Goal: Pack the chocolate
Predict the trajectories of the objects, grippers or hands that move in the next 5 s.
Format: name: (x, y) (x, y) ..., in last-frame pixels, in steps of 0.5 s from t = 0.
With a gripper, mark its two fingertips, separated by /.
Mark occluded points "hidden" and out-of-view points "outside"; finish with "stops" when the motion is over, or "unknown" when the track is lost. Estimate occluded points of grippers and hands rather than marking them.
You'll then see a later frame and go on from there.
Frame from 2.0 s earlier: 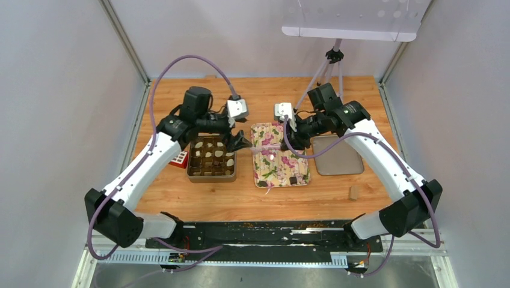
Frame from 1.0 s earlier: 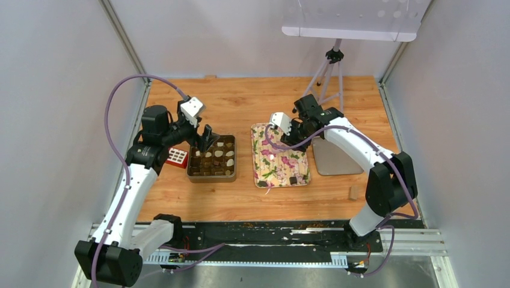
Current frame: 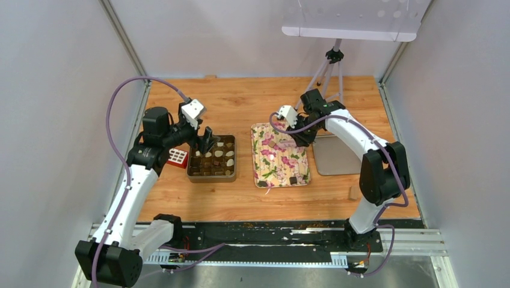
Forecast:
pink-tipped tongs: (292, 143) (289, 137) (286, 137) (284, 139) (284, 139) (281, 136) (278, 130) (275, 129) (274, 129) (270, 132) (259, 141)
light brown chocolate: (272, 144) (272, 144) (272, 144) (271, 144) (270, 142) (261, 132) (259, 131) (257, 130) (257, 130) (252, 133) (241, 143)
robot's left gripper: (203, 121)/(219, 137) (203, 122)/(219, 137) (202, 122)/(218, 137) (201, 123)/(218, 138) (201, 124)/(218, 139) (201, 124)/(217, 139) (200, 125)/(216, 140) (200, 125)/(216, 140) (199, 125)/(216, 140) (199, 125)/(216, 140) (179, 122)/(200, 131)
robot's right gripper: (298, 146)/(300, 141) (291, 138)/(293, 135) (287, 138)/(290, 133) (285, 142)/(289, 136) (287, 142)/(289, 138) (286, 141)/(288, 138) (279, 132)/(282, 128) (275, 133)/(278, 127) (274, 133)/(276, 129) (276, 127)/(279, 123) (255, 151)/(256, 146)

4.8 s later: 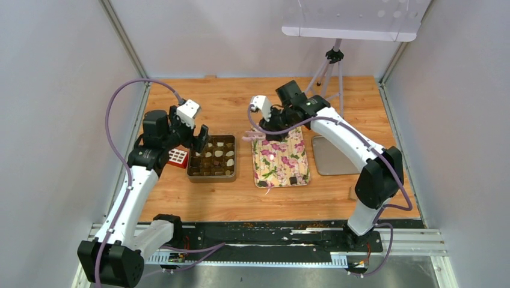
pink-tipped tongs: (265, 137) (248, 151) (236, 162) (237, 159) (268, 162) (277, 170) (276, 174) (277, 175) (276, 173) (262, 163) (240, 155)
light brown chocolate: (246, 137) (230, 156) (218, 169) stops
dark chocolate piece: (262, 184) (262, 184) (262, 184) (262, 184) (262, 184) (262, 184) (262, 184) (262, 184) (261, 180) (245, 170) (223, 162)
robot's left gripper: (190, 123)/(209, 136) (169, 125)/(192, 131) (167, 126)/(190, 131) (170, 127)/(193, 132) (173, 127)/(195, 132) (175, 128)/(197, 133) (175, 128)/(197, 133) (175, 129)/(197, 134) (175, 129)/(197, 134) (176, 129)/(198, 135) (172, 130)/(194, 134)
robot's right gripper: (267, 139)/(269, 135) (243, 159)/(243, 154) (241, 164)/(241, 159) (241, 164)/(240, 157) (263, 158)/(263, 154) (281, 173)/(280, 167) (281, 176)/(280, 169) (283, 179)/(282, 173) (281, 175)/(280, 170) (273, 165)/(273, 161) (246, 153)/(246, 149)

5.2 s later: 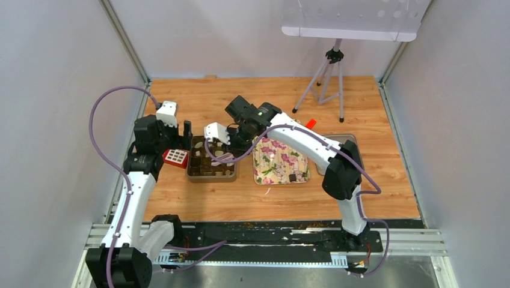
pink-tipped tongs: (230, 156) (223, 160) (222, 159) (258, 162) (298, 165) (303, 167) (304, 168) (285, 162) (256, 153) (223, 151) (210, 158)
dark square chocolate: (292, 177) (292, 177) (292, 177) (292, 177) (292, 177) (292, 177) (292, 176) (272, 170) (241, 161) (207, 160) (194, 165)
robot's left gripper: (168, 130)/(191, 134) (167, 130)/(190, 134) (167, 130)/(190, 134) (170, 131)/(193, 135) (172, 127)/(194, 131) (173, 127)/(194, 131) (173, 127)/(194, 131) (173, 128)/(195, 132) (172, 128)/(193, 132) (150, 134)/(174, 133) (149, 136)/(173, 134)
robot's right gripper: (237, 155)/(236, 151) (228, 162)/(228, 158) (226, 162)/(225, 155) (255, 153)/(255, 149) (302, 166)/(302, 162) (308, 168)/(308, 162) (308, 170)/(308, 163) (307, 170)/(306, 164) (288, 150)/(288, 144) (228, 150)/(227, 145) (215, 157)/(215, 152)

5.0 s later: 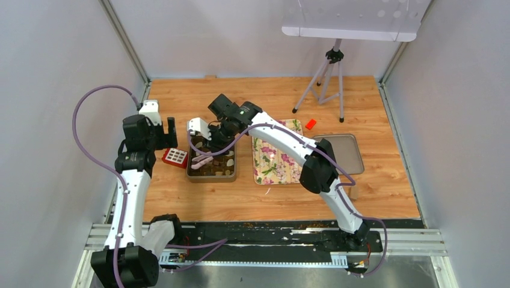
pink-tipped tongs: (210, 158) (208, 161) (223, 148) (267, 139) (280, 134) (281, 135) (282, 136) (283, 137) (283, 138) (284, 140) (297, 148)
light brown chocolate: (218, 173) (218, 173) (218, 173) (218, 173) (218, 173) (218, 173) (219, 172) (220, 171) (221, 170) (224, 172) (226, 183)
dark chocolate piece: (208, 165) (208, 165) (208, 165) (208, 165) (208, 165) (208, 165) (208, 165) (209, 162) (210, 159) (212, 162) (214, 174)
dark square chocolate: (194, 165) (194, 170) (197, 173) (197, 173) (197, 173) (197, 173) (197, 172) (198, 171) (198, 170) (201, 173) (203, 184)
robot's left gripper: (149, 136)/(173, 134) (150, 136)/(174, 134) (167, 143)/(183, 142) (183, 144)/(191, 143) (183, 134)/(193, 133) (191, 138)/(196, 138) (192, 138)/(195, 138) (194, 139)/(194, 139) (192, 131)/(192, 131) (193, 135)/(193, 135) (195, 146)/(195, 146)
robot's right gripper: (215, 157)/(215, 152) (214, 161)/(213, 154) (229, 149)/(229, 145) (276, 137)/(277, 133) (281, 136)/(282, 132) (282, 139)/(283, 135) (283, 138)/(284, 134) (284, 139)/(285, 135) (284, 140)/(285, 136) (285, 142)/(286, 138) (300, 154)/(301, 151)

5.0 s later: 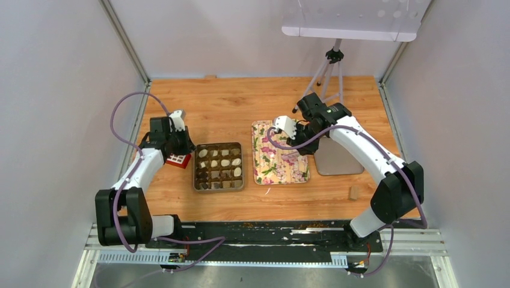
pink-tipped tongs: (298, 149) (310, 157) (313, 162) (312, 163) (312, 164) (288, 148) (237, 154) (222, 162) (228, 163) (279, 163) (306, 187)
robot's left gripper: (196, 148)/(196, 148) (195, 150)/(199, 149) (194, 146)/(200, 145) (194, 144)/(199, 144) (194, 144)/(199, 143) (193, 144)/(198, 143) (185, 141)/(192, 140) (184, 144)/(190, 143) (184, 145)/(190, 144) (185, 144)/(192, 143) (184, 139)/(191, 138)
robot's right gripper: (301, 154)/(302, 151) (315, 161)/(316, 156) (318, 165)/(318, 159) (317, 166)/(317, 160) (317, 166)/(317, 161) (292, 148)/(292, 144) (240, 153)/(239, 149) (228, 163)/(227, 159) (227, 163)/(226, 157) (266, 158)/(265, 155) (312, 196)/(311, 192)

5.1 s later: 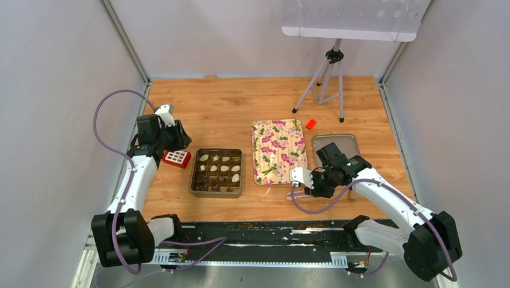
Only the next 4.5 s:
square chocolate tin with compartments: (217, 172) (217, 172) (219, 172) (230, 171) (237, 170) stops
metal tin lid: (337, 155) (337, 155) (337, 155) (337, 155) (338, 156) (333, 142) (298, 127) (248, 139) (216, 158) (208, 167)
light brown chocolate: (223, 189) (223, 189) (225, 188) (237, 187) (245, 186) stops
dark chocolate piece: (213, 180) (213, 180) (215, 180) (225, 179) (233, 178) stops
dark square chocolate: (200, 188) (200, 188) (202, 188) (213, 188) (222, 188) (222, 188) (222, 188) (222, 188) (222, 188) hidden
robot's left gripper: (183, 140)/(191, 139) (188, 158)/(201, 155) (193, 171)/(205, 165) (202, 171)/(213, 165) (210, 168)/(221, 161) (196, 144)/(209, 144) (211, 116)/(222, 130) (177, 139)/(192, 134) (174, 150)/(183, 139) (183, 149)/(188, 135)
robot's right gripper: (314, 196)/(313, 191) (323, 189)/(323, 176) (328, 173)/(328, 167) (331, 178)/(330, 171) (332, 178)/(332, 175) (330, 158)/(330, 157) (294, 129)/(294, 128) (243, 136)/(243, 136) (210, 148)/(210, 148) (195, 161)/(195, 162)

